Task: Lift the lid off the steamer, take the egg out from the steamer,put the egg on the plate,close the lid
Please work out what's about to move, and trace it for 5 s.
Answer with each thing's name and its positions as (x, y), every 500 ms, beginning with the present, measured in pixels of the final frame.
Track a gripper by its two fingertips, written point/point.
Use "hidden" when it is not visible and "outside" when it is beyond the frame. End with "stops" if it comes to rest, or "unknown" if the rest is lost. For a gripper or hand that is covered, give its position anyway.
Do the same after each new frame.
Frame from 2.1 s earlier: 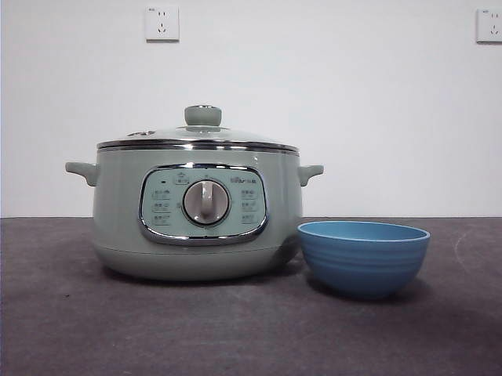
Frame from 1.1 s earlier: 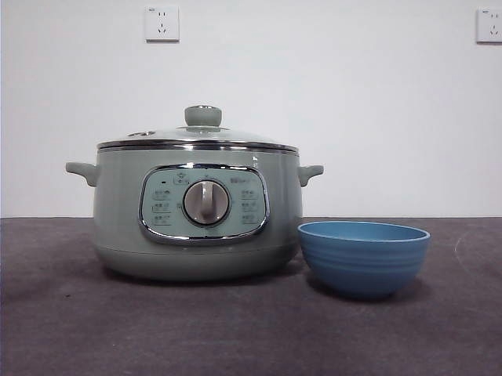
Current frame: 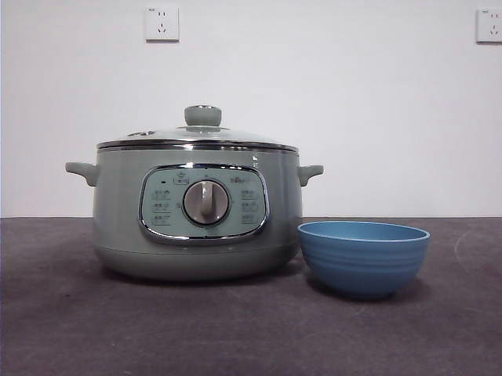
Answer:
left gripper: outside outside outside (164, 38)/(210, 22) (185, 99)/(233, 84) (186, 125)/(235, 118) (189, 124)/(223, 122) (187, 121)/(222, 117) outside outside outside
right gripper: outside outside outside outside outside outside outside outside (333, 0)/(384, 13) (229, 47)/(287, 78) (173, 140)/(231, 154)

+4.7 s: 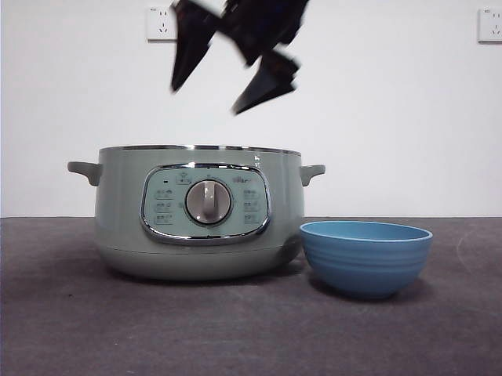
glass lid with knob: hidden hidden hidden hidden hidden hidden hidden hidden hidden (136, 8) (178, 57)
brown egg: hidden hidden hidden (211, 96) (339, 31) (369, 131) (362, 231) hidden hidden hidden hidden
right gripper: (174, 90)/(235, 112) (173, 182)/(227, 190) (186, 201)/(218, 205) (188, 104)/(225, 110) (314, 35)/(347, 49) (340, 138)/(375, 150) (330, 242)/(368, 248) (322, 264)/(370, 269) (314, 169)/(364, 180) outside outside

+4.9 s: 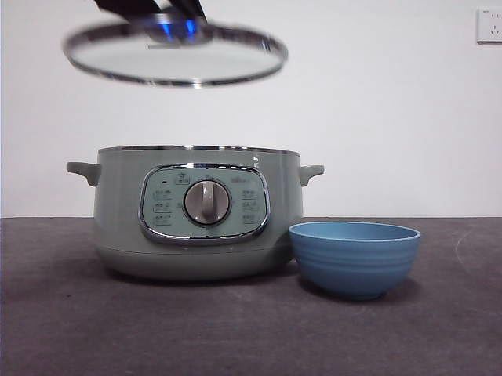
glass lid with knob: (176, 52) (191, 97) (201, 130) (199, 132) stops
left gripper: (163, 23)/(206, 21) (180, 78)/(218, 76) (192, 118)/(226, 116) (190, 121)/(224, 119) (189, 124)/(224, 122) (186, 126)/(228, 122) (176, 100)/(225, 91) (154, 25)/(205, 8) outside outside outside

